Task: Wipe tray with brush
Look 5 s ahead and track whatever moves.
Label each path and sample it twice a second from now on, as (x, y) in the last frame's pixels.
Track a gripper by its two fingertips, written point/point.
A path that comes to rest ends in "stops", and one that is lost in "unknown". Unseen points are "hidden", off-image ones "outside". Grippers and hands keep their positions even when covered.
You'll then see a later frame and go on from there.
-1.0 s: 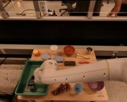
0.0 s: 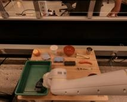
dark brush: (40, 90) (42, 85) (44, 81) (45, 74) (44, 71) (41, 70) (37, 70) (35, 71) (33, 72) (33, 74) (33, 75)
robot's right gripper: (43, 79)/(43, 78) (45, 76)/(45, 75) (47, 70)/(47, 69) (48, 63)/(48, 62) (48, 60)/(48, 60) (45, 59)/(45, 58) (41, 59)/(40, 58) (37, 59)/(37, 58) (34, 61)/(34, 60) (31, 65)/(31, 64) (31, 67)/(31, 66)

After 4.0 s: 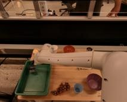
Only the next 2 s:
dark brush: (33, 72) (33, 74) (33, 75) (33, 77) (33, 78)
robot's right gripper: (34, 61)/(34, 60) (31, 65)/(31, 64) (31, 67)/(31, 66) (33, 68)/(32, 64) (34, 71)/(31, 62)

